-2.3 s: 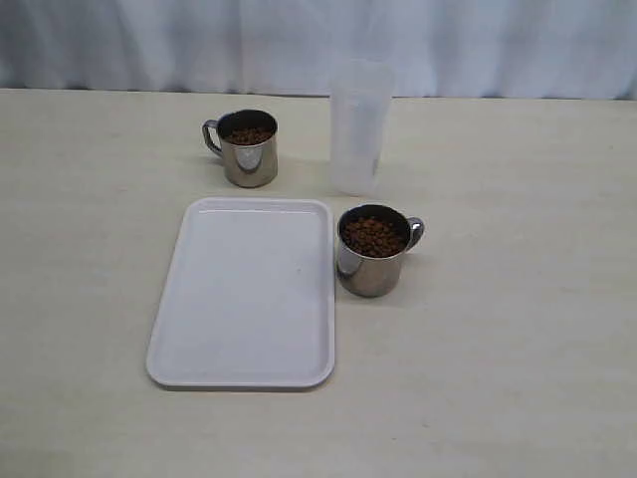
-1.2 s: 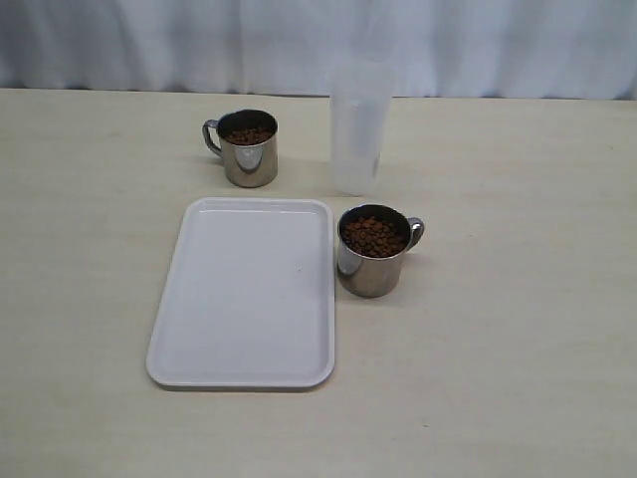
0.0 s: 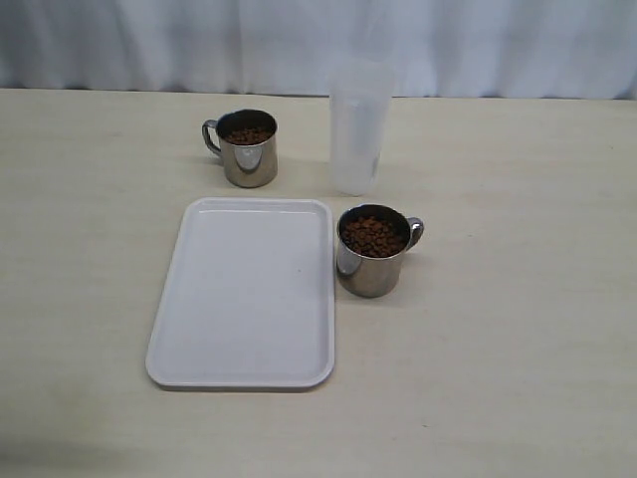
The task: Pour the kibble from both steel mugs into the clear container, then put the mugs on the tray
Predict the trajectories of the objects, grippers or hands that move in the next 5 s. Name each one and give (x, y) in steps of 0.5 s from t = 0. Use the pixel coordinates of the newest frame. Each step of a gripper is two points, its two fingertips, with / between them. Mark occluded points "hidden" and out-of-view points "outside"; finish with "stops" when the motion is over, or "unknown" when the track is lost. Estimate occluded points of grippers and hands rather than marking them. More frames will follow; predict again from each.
robot's left gripper: outside outside (59, 101)/(59, 101) (111, 124)/(111, 124) (164, 156)/(164, 156) (194, 167)/(194, 167) (196, 161)/(235, 180) (197, 160)/(236, 175) (227, 149)/(265, 167) (224, 160)/(262, 173) (236, 154)/(273, 168)

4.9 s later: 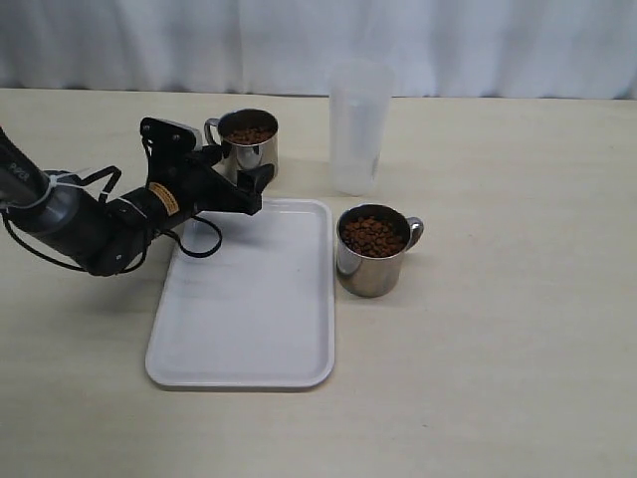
robot's left gripper: (236, 156)/(272, 171) (231, 151)/(268, 166) (230, 144)/(271, 165) (228, 134)/(270, 154) (235, 142)/(276, 162) (240, 138)/(280, 158) (248, 132)/(288, 150) (248, 130)/(288, 148) (248, 132)/(288, 149) (256, 132)/(294, 151) (251, 130)/(285, 144)

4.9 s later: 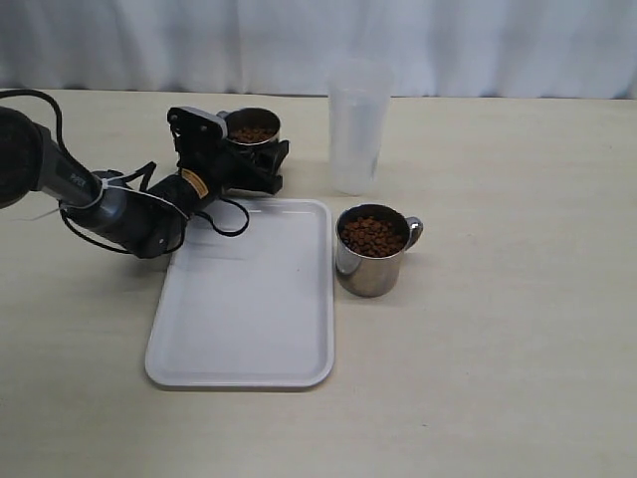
steel mug: (251, 144) (228, 112) (205, 79) (190, 36) (221, 13) (256, 13) (292, 16) (291, 12) (304, 21) (312, 22) (317, 28)
robot's left gripper: (252, 130)/(286, 144) (250, 101)/(284, 119) (223, 66)/(259, 87) outside/(219, 15) outside/(268, 17) outside/(297, 23) outside/(325, 35) outside/(321, 33) outside/(335, 46) outside/(329, 51) (315, 5)/(329, 61)

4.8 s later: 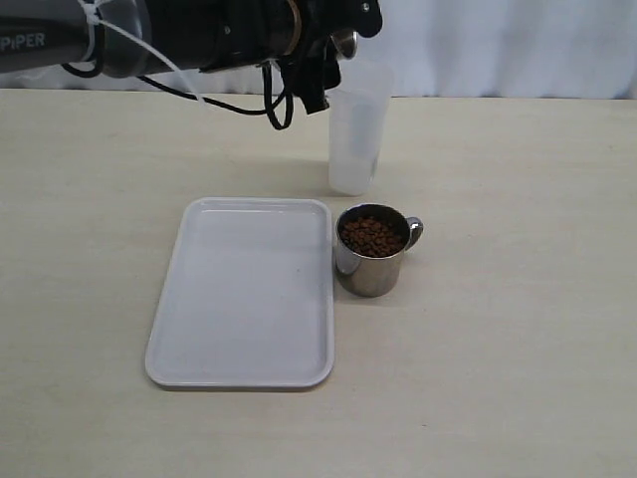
steel mug: (317, 25) (317, 33) (320, 20) (322, 16) (329, 17) (330, 28) (329, 25) (328, 23) (328, 21) (332, 19) (334, 19)
robot's left gripper: outside/(334, 53) (316, 6)/(327, 62) outside/(327, 45) outside/(329, 41) outside/(335, 38) outside/(333, 53) outside/(333, 51) outside/(324, 47) outside/(319, 38) outside/(323, 35) outside/(329, 28)

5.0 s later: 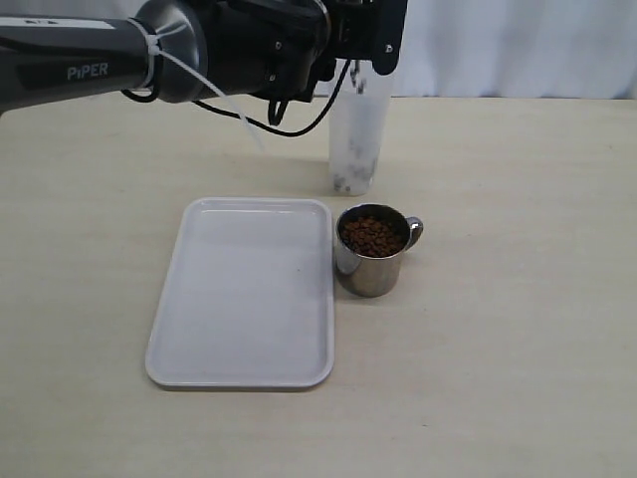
steel mug: (334, 19) (335, 19) (333, 27) (337, 25) (338, 25) (337, 25) (340, 26) (344, 26) (345, 25) (350, 26) (354, 28)
robot's left gripper: outside/(329, 28) outside/(329, 26) outside/(327, 44) outside/(329, 31) outside/(330, 32) outside/(328, 31) outside/(331, 28) outside/(333, 27) outside/(333, 17) outside/(346, 16) outside/(345, 13)

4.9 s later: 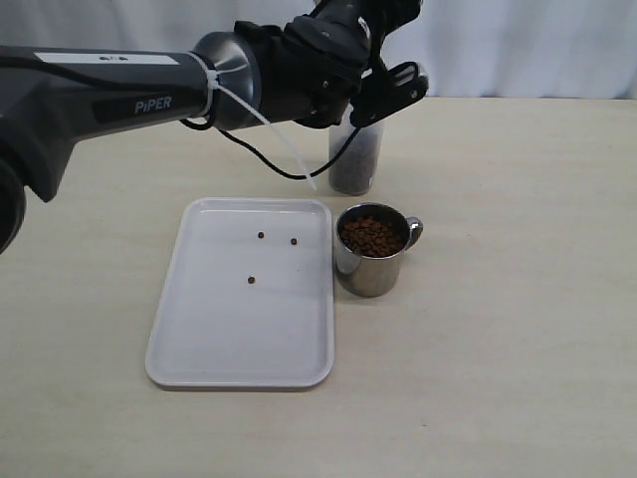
steel mug: (354, 28) (354, 28) (354, 28) (340, 15) hidden hidden (196, 34) (96, 129) (98, 181) (105, 207) (115, 215)
robot's left gripper: outside/(346, 14) outside/(345, 12) outside/(345, 12) outside/(315, 8) outside/(311, 17) outside/(273, 15) (180, 33)/(220, 77) (93, 114)/(144, 138) (80, 187)/(131, 200) (103, 188)/(150, 199) (110, 207)/(156, 219)

